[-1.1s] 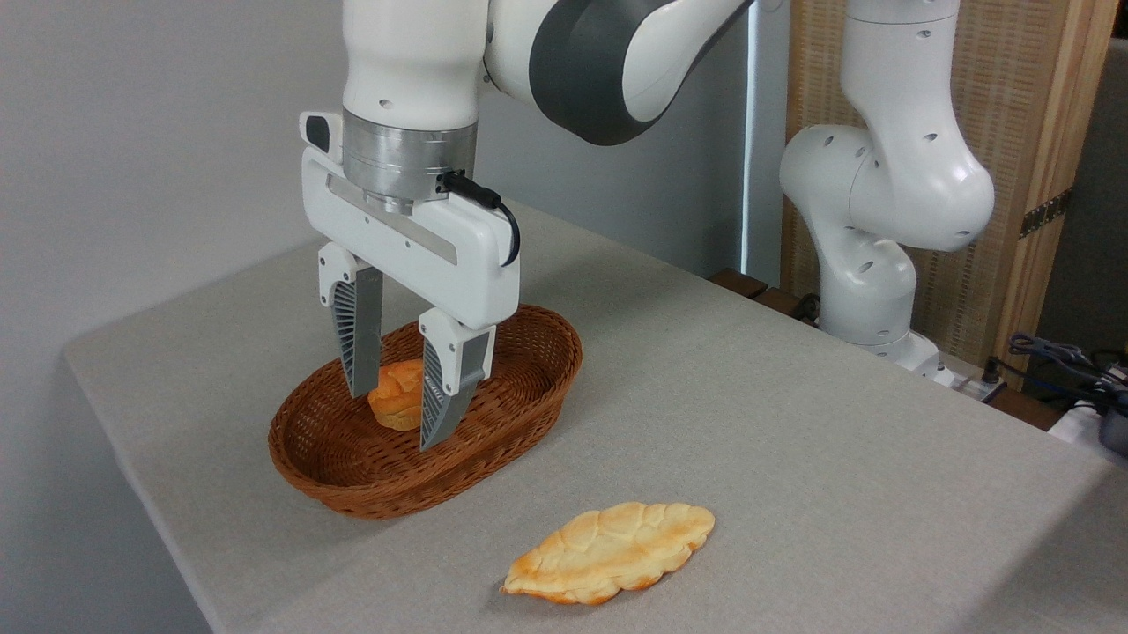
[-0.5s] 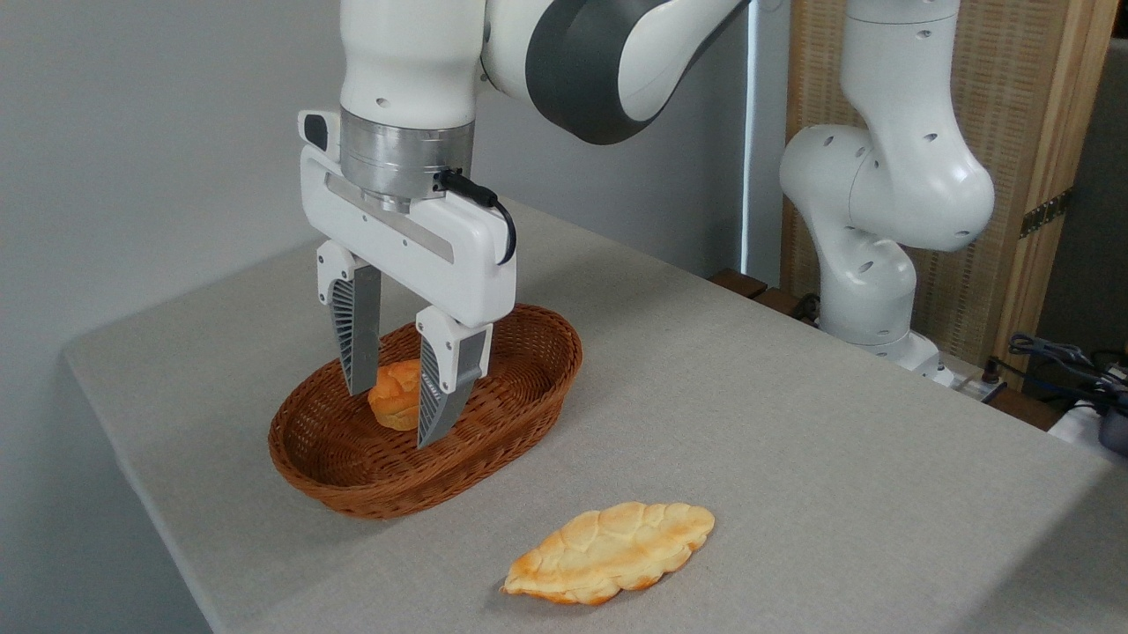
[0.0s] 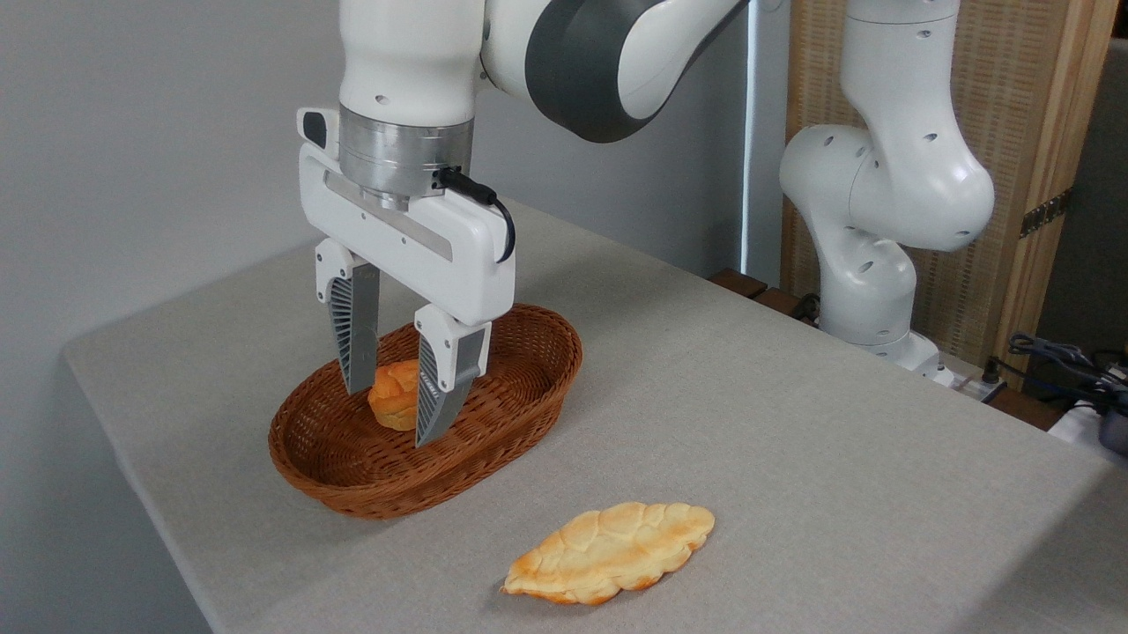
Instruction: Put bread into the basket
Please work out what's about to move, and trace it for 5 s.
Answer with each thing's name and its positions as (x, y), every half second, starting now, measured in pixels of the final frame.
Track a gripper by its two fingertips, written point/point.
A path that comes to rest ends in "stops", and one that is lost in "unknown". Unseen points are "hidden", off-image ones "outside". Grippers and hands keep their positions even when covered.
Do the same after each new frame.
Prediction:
flat leaf-shaped bread: (610, 551) (610, 551) (610, 551) (610, 551) (610, 551) (610, 551) (608, 552) (605, 552) (596, 548) (524, 496) (424, 412)
robot gripper: (356, 391)/(423, 444) (354, 384)/(423, 439) (478, 444)/(545, 509) (596, 491)/(656, 565) (613, 500)/(668, 576) (608, 511)/(659, 585) (598, 517)/(646, 589) (593, 522)/(634, 585) (589, 520)/(620, 568) (522, 469)/(550, 516) (426, 388)/(451, 430)

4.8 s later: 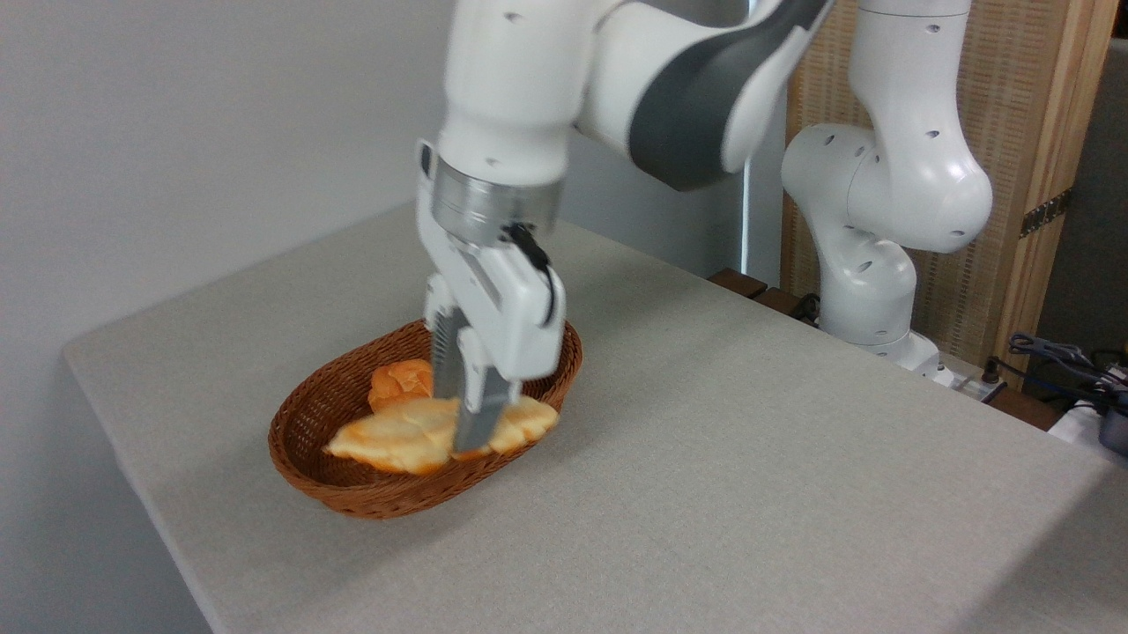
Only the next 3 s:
flat leaf-shaped bread: (441, 432) (398, 384) (406, 387) (414, 390) (439, 427) (444, 437) (444, 437)
robot gripper: (444, 407)/(469, 451) (398, 359)/(425, 398) (401, 361)/(437, 405) (404, 362)/(448, 413) (404, 365)/(456, 418) (404, 366)/(457, 421) (414, 382)/(472, 435)

